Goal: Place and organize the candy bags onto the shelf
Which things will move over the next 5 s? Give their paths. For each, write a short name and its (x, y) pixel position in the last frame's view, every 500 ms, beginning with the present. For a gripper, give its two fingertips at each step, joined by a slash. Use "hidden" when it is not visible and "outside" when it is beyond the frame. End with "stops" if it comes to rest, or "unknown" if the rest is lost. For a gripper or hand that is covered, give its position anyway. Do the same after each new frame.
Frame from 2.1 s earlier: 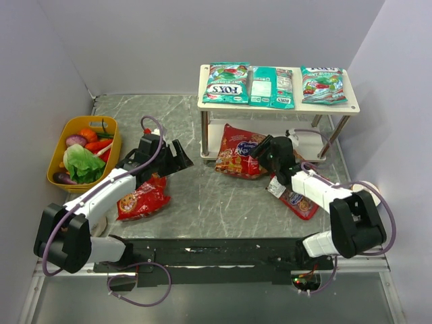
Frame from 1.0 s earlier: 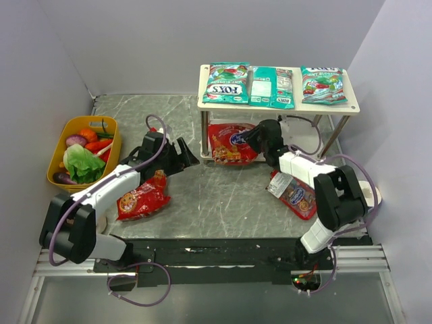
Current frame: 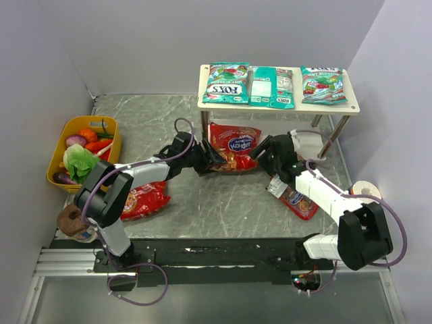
red candy bag: (234, 147) (235, 146) (234, 144) (231, 138) (233, 136) (237, 138) (238, 138) (238, 138) (238, 138) (231, 141) (231, 142)
robot's left gripper: (217, 169)/(226, 162) (222, 165)/(222, 165) (223, 160)/(224, 158) (217, 156)/(222, 147) (206, 162)/(215, 151) (199, 161)/(209, 150) (196, 160)/(207, 150) (188, 157)/(200, 147) (178, 158)/(191, 148) (172, 159)/(185, 149) (176, 161)/(188, 151)
robot's right gripper: (250, 154)/(261, 165) (248, 162)/(251, 165) (252, 153)/(252, 153) (249, 142)/(249, 142) (252, 135)/(252, 135) (254, 144)/(259, 150) (257, 147)/(264, 154) (245, 135)/(248, 138) (239, 130)/(240, 132) (229, 137)/(230, 138) (238, 141)/(241, 145)

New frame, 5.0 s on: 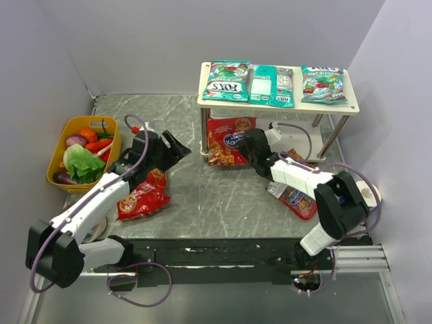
robot's left gripper: (177, 161)/(190, 151) (194, 173)/(208, 164) (206, 168)/(217, 159) (213, 163)/(213, 162) (210, 158)/(210, 158) (210, 158)/(211, 157) (210, 158)/(211, 157) (211, 158)/(211, 157) (211, 156)/(211, 156) (207, 155)/(212, 150) (198, 157)/(209, 145)
robot's right gripper: (239, 142)/(242, 146) (248, 152)/(252, 155) (247, 154)/(250, 157) (242, 152)/(246, 155) (241, 150)/(245, 153) (244, 139)/(248, 143) (250, 139)/(261, 145) (252, 143)/(254, 144) (253, 141)/(253, 141) (252, 141)/(262, 148) (269, 154)/(283, 164)

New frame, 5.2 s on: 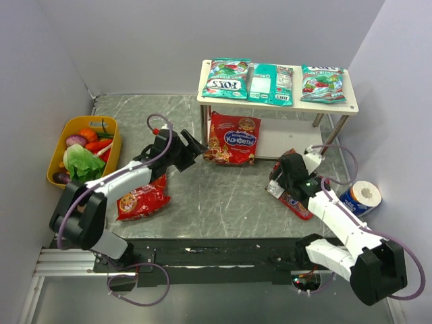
red candy bag with white label: (298, 188) (296, 187) (294, 186) (284, 188) (266, 190) (251, 192) (249, 192) (248, 191) (248, 190) (245, 189) (244, 188)
robot's left gripper: (194, 161)/(207, 149) (191, 166)/(206, 157) (190, 173)/(204, 166) (190, 174)/(204, 166) (187, 173)/(202, 167) (190, 181)/(205, 174) (202, 180)/(218, 175) (218, 168)/(233, 166) (218, 171)/(233, 170) (219, 175)/(229, 174) (222, 178)/(228, 178)
robot's right gripper: (276, 174)/(292, 185) (281, 193)/(283, 194) (260, 190)/(273, 194) (268, 191)/(268, 191) (240, 186)/(240, 186) (243, 178)/(262, 184) (256, 196)/(273, 210) (255, 198)/(266, 213) (259, 196)/(268, 209) (252, 190)/(259, 207) (249, 188)/(254, 201)

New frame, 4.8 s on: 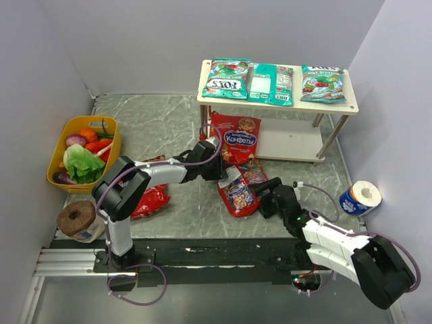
red candy bag with white label: (243, 188) (246, 188) (258, 191) (267, 170) (273, 147) (276, 136) stops
robot's left gripper: (221, 178)/(228, 177) (223, 179)/(228, 178) (208, 165)/(221, 164) (195, 158)/(211, 156) (190, 154)/(206, 150) (185, 153)/(201, 149) (183, 154)/(198, 150) (182, 154)/(197, 150) (180, 155)/(196, 151) (179, 158)/(194, 154) (177, 158)/(192, 154)
robot's right gripper: (249, 187)/(255, 203) (253, 191)/(253, 192) (264, 194)/(265, 194) (270, 170)/(271, 171) (274, 145)/(275, 146) (282, 125)/(283, 125) (278, 125)/(278, 126) (277, 144)/(278, 154) (278, 137)/(282, 155) (275, 125)/(279, 139) (270, 123)/(273, 132)

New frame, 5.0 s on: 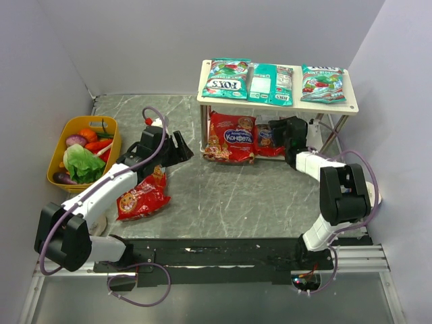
robot's left gripper: (177, 158)/(192, 154) (176, 158)/(192, 153) (176, 158)/(191, 153) (175, 157)/(190, 153) (174, 157)/(189, 152) (172, 156)/(188, 151) (171, 154)/(187, 149) stops
robot's right gripper: (270, 123)/(273, 132) (271, 133)/(274, 142) (277, 127)/(281, 137) (287, 124)/(292, 134) (277, 122)/(282, 133) (270, 121)/(275, 132) (263, 135)/(271, 147) (266, 140)/(276, 151) (286, 132)/(296, 142) (286, 142)/(289, 145) (283, 134)/(286, 137)

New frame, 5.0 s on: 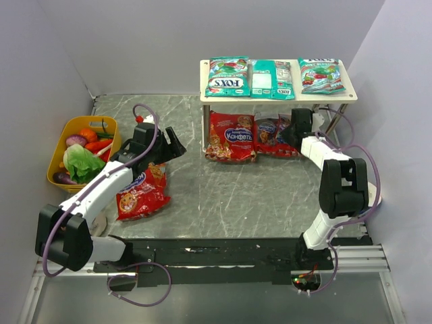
red candy bag: (142, 190) (142, 190) (142, 190) (142, 190) (143, 189) (170, 188) (193, 191) (200, 194) (206, 203) stops
robot's left gripper: (168, 156)/(185, 150) (169, 156)/(185, 150) (166, 152)/(183, 145) (154, 147)/(173, 139) (151, 148)/(171, 140) (153, 146)/(173, 139) (169, 164)/(187, 158) (177, 176)/(189, 170) (178, 199)/(187, 194) (178, 204)/(186, 199) (179, 204)/(187, 198)
robot's right gripper: (283, 134)/(286, 137) (285, 134)/(292, 143) (226, 160)/(243, 167) (163, 184)/(180, 183) (158, 200)/(166, 199) (189, 198)/(189, 198) (221, 201)/(224, 200) (228, 193)/(245, 198) (219, 203)/(236, 215) (217, 204)/(234, 212) (218, 204)/(220, 205)

